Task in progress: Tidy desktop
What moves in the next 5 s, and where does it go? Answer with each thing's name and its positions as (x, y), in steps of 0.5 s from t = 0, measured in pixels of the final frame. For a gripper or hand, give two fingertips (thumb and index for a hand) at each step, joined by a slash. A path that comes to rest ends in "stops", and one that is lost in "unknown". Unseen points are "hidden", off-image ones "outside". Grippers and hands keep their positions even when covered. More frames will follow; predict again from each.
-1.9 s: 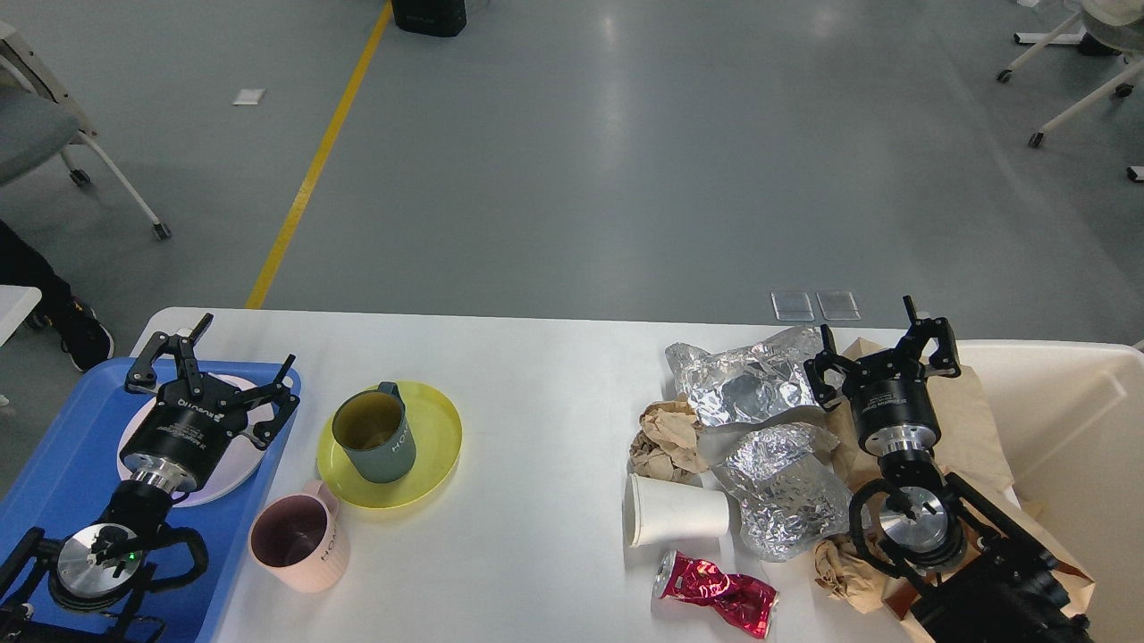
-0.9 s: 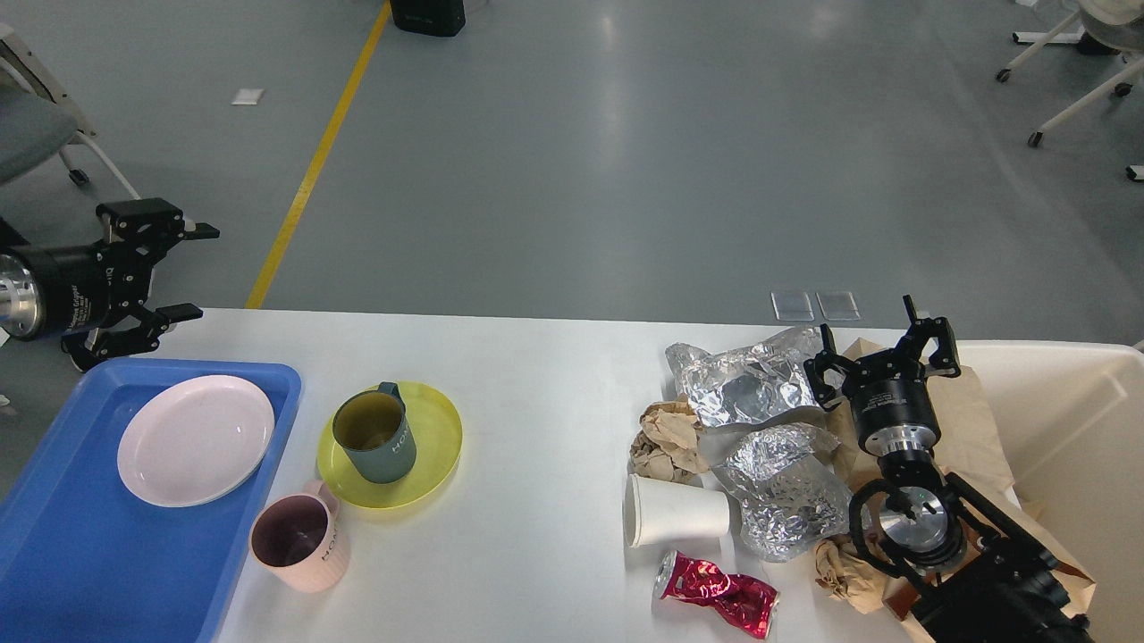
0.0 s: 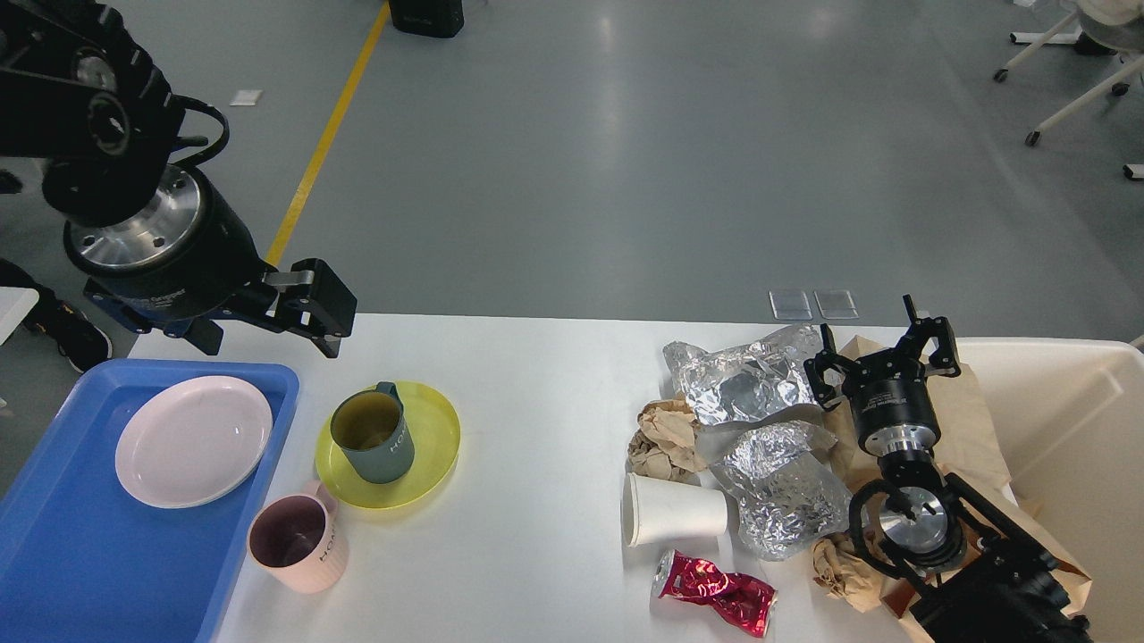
pink mug: (300, 541) (300, 541) (300, 541) (300, 541) (299, 539) (297, 532) (276, 493) (236, 404) (159, 427) (70, 493) (27, 561)
robot's left gripper: (327, 342)/(218, 338) (298, 387)/(188, 390) (273, 491)/(181, 505) (280, 538)/(200, 557) (278, 542)/(253, 548) (263, 544)/(263, 544) (246, 514)/(246, 514) (183, 390)/(183, 390) (129, 422)/(128, 422) (33, 505)/(30, 506) outside

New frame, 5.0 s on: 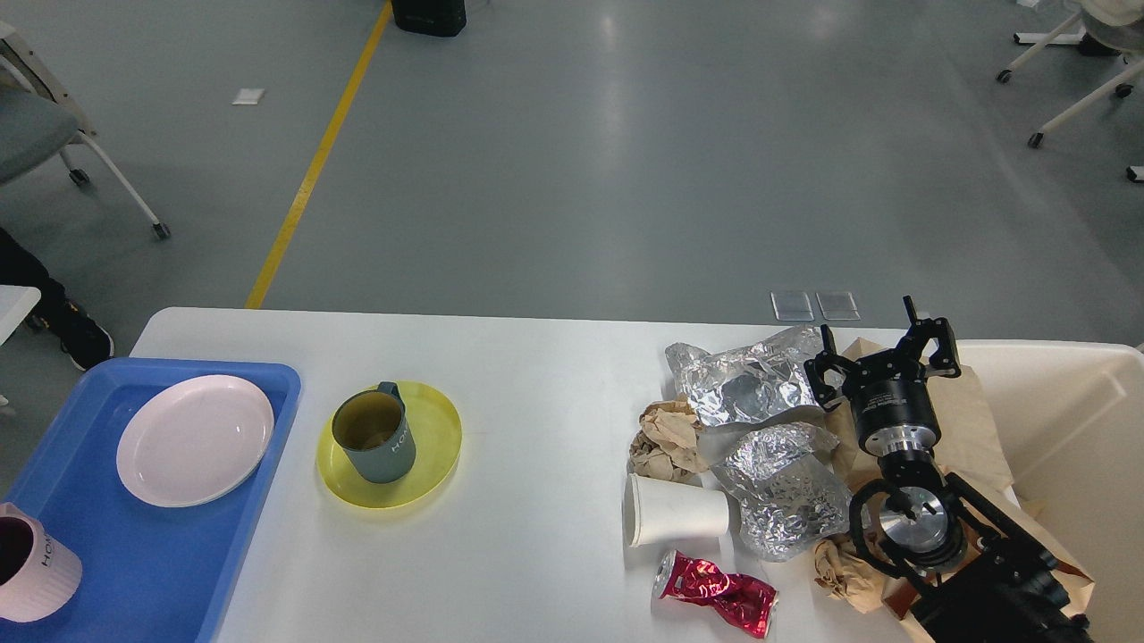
pink mug: (27, 564) (16, 545) (6, 558) (1, 559) (0, 578) (14, 569) stops
human hand on the left: outside outside outside outside outside (79, 100)/(80, 121) (180, 62)/(173, 77) (197, 103)/(194, 119) (190, 96)/(187, 107) (310, 132)/(306, 147) (386, 158)/(382, 174)
human hand on the right: outside outside outside outside outside outside outside outside (345, 14)/(357, 21) (365, 22)/(373, 29) (436, 45)/(445, 49)
robot's left gripper: outside outside outside outside outside outside outside (142, 327)/(43, 357) (339, 286)/(218, 292) (351, 347)/(257, 371) (352, 395)/(285, 426)

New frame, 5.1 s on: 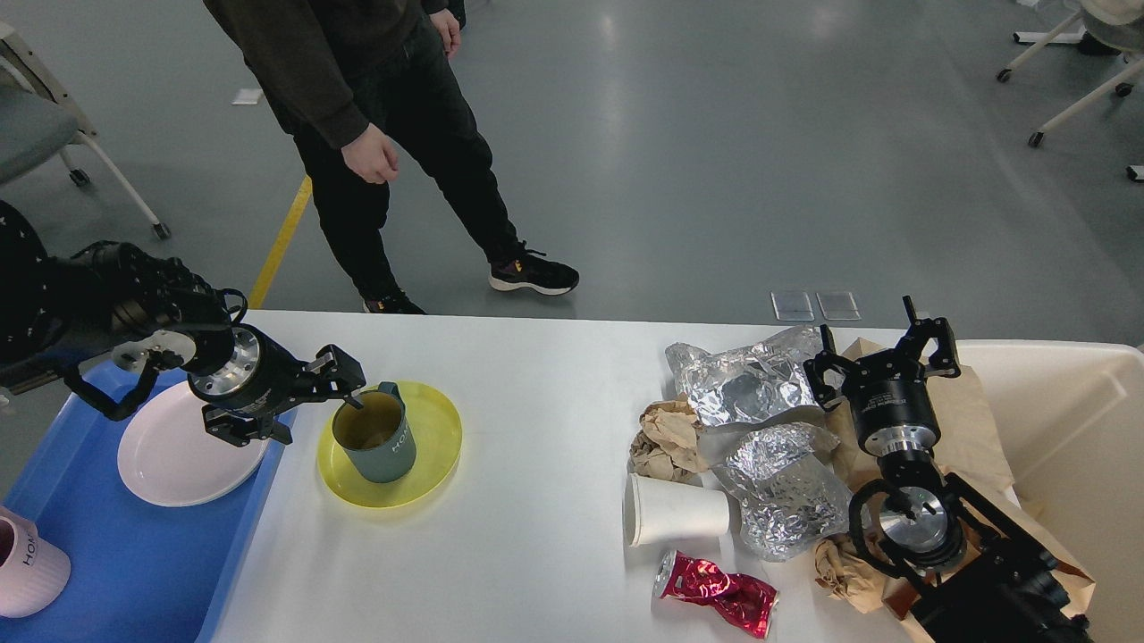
dark teal mug: (375, 434) (375, 434) (375, 434) (376, 435) (377, 437) (356, 399) (334, 363) (250, 421) (147, 497) (114, 542) (119, 565)
human hand on the left: (395, 161)/(391, 177) (439, 153)/(434, 168) (602, 166)/(595, 184) (815, 192)/(804, 207) (899, 223)/(890, 238) (979, 236)/(969, 250) (1062, 248)/(1050, 263) outside outside outside outside
human hand on the right: (447, 48)/(456, 52) (577, 65)/(586, 76) (618, 59)/(629, 70) outside outside outside outside outside outside outside outside
robot's left gripper: (353, 399)/(287, 429) (362, 421)/(301, 451) (379, 427)/(320, 458) (366, 436)/(340, 449) (355, 463)/(355, 463) (316, 419)/(316, 419) (295, 385)/(295, 385) (186, 394)/(186, 394) (102, 546)/(102, 546) (81, 569)/(81, 569) (103, 586)/(64, 607)

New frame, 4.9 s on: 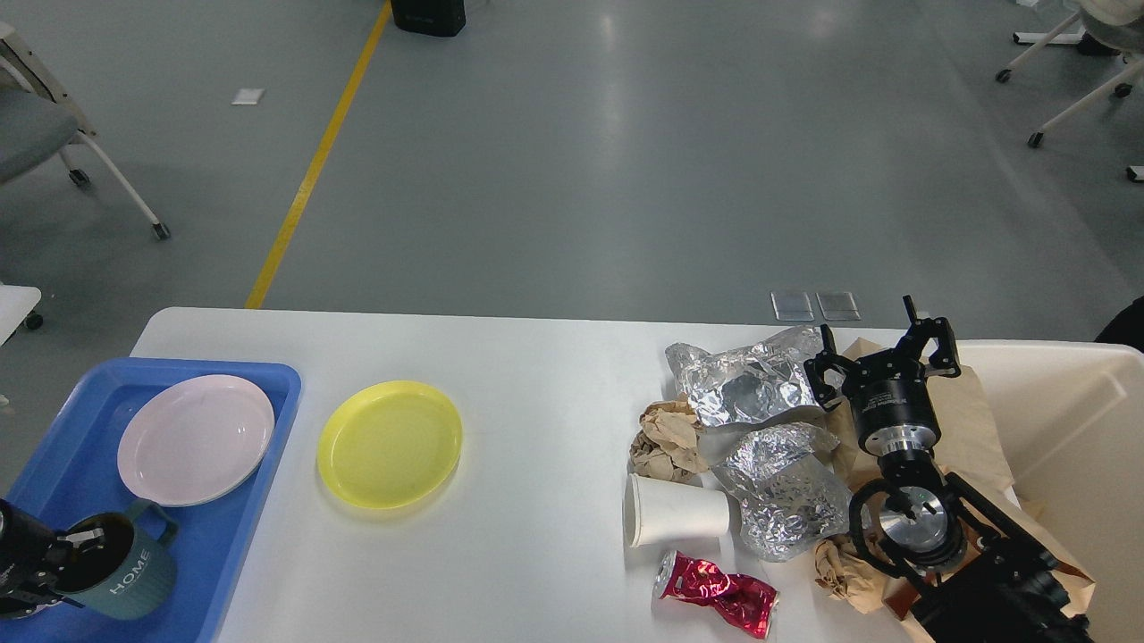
robot's left gripper: (86, 593)/(78, 597) (116, 572)/(28, 620) (93, 493)/outside (209, 315)/(88, 308) (306, 303)/(194, 326) (338, 379)/(265, 415) (372, 464)/(321, 515) (351, 464)/(311, 512) (345, 487)/(333, 501) (339, 507)/(339, 507) (338, 515)/(338, 515)

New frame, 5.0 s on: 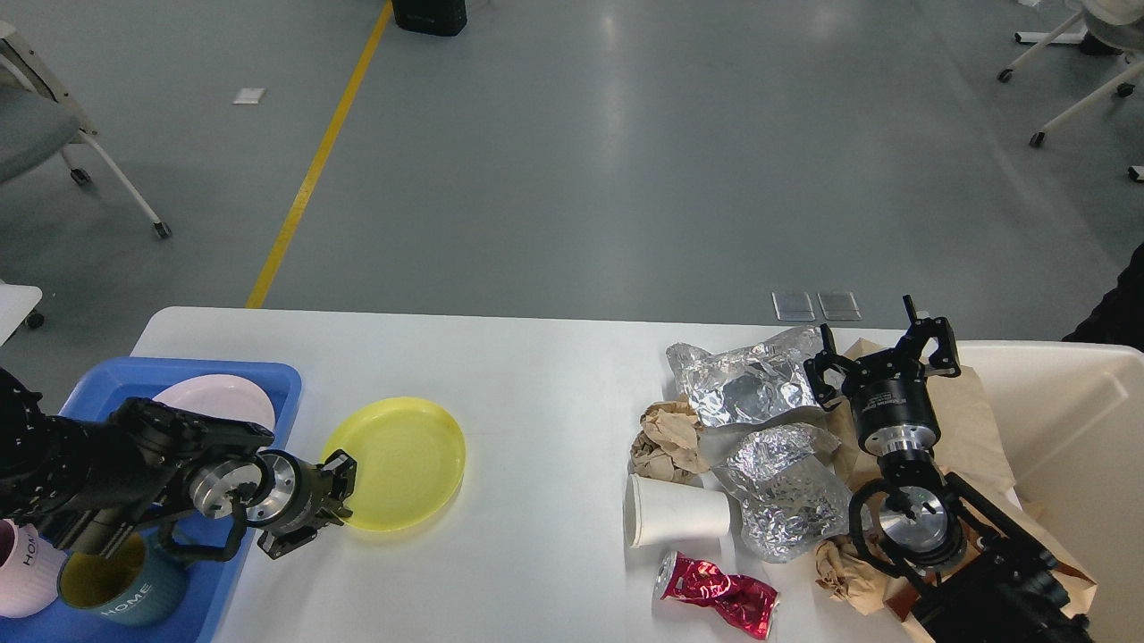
yellow plate: (393, 464) (390, 457) (388, 455) (372, 376) (377, 320) (266, 301) (181, 376) (175, 409) (182, 419) (190, 427) (181, 429)
robot's left gripper: (338, 515)/(338, 515) (334, 505)/(334, 505) (332, 505)/(332, 505) (294, 422)/(294, 422) (283, 349)/(283, 349) (187, 343)/(187, 343) (95, 425)/(95, 425) (118, 463)/(94, 488) (116, 444)/(56, 504) (115, 480)/(115, 480) (113, 429)/(53, 492)

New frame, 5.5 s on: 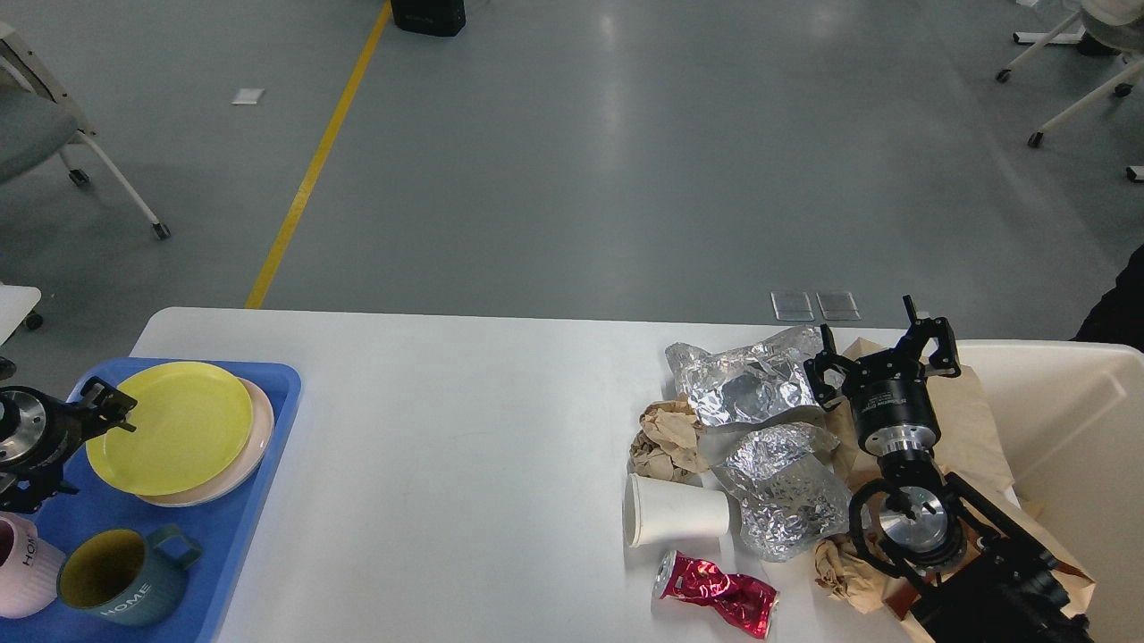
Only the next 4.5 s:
human hand on the right: outside outside outside outside outside (1126, 175)/(1139, 188) (1055, 113)/(1068, 122) outside (885, 84)/(892, 95) outside
robot's left gripper: (122, 425)/(63, 487) (202, 265)/(185, 338) (234, 187)/(288, 248) (217, 266)/(294, 310) (127, 294)/(214, 325) (134, 283)/(224, 311) (242, 321)/(319, 350) (255, 313)/(331, 337) (221, 313)/(299, 336) (215, 311)/(294, 334)

